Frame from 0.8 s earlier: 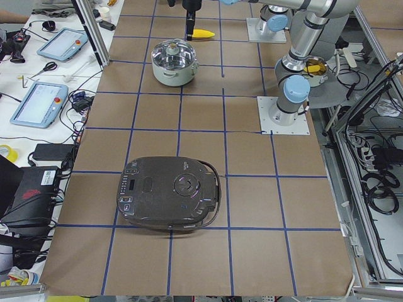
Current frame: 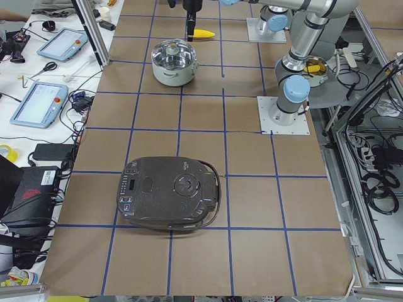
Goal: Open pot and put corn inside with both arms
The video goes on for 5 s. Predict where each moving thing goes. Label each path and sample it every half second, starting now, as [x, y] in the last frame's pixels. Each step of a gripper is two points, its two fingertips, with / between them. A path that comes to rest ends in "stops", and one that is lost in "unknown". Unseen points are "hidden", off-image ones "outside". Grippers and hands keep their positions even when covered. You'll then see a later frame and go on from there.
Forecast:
left gripper: [190, 42]/[190, 38] [187, 41]/[187, 37] [185, 40]/[185, 37] [184, 40]/[184, 37] [185, 41]/[185, 38] [186, 43]/[186, 40] [184, 45]/[184, 42] [175, 48]/[175, 44] [170, 50]/[170, 45] stops

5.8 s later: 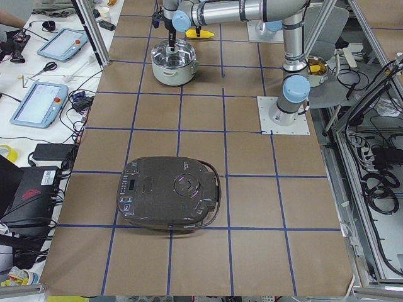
glass pot lid: [173, 53] [168, 56] [164, 67] [168, 92] [175, 122] [177, 130] [177, 132] stops
yellow corn cob: [200, 34] [196, 32] hidden hidden [166, 36] [168, 42] [170, 49] [172, 58] [173, 63] stops
left gripper: [172, 51]/[172, 47] [168, 54]/[168, 50] [164, 65]/[164, 61] [167, 90]/[167, 86] [173, 120]/[173, 116] [175, 129]/[175, 124] [175, 130]/[175, 126] [173, 129]/[173, 124] [172, 120]/[172, 114] [171, 96]/[171, 91] [171, 72]/[171, 67]
right gripper: [198, 36]/[198, 32] [189, 33]/[189, 29] [176, 29]/[176, 25] [169, 32]/[169, 28] [165, 38]/[165, 33] [166, 45]/[166, 40] [168, 50]/[169, 45] [166, 29]/[166, 25] [165, 16]/[165, 13] outside outside

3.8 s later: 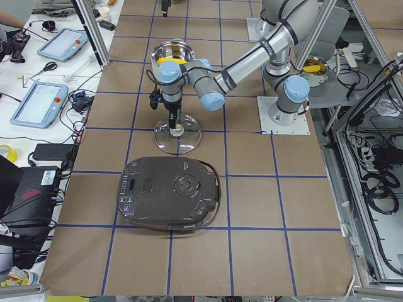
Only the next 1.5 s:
left gripper: [173, 129]/[173, 123] [172, 105]/[172, 99] [171, 81]/[171, 76] [170, 57]/[170, 53]

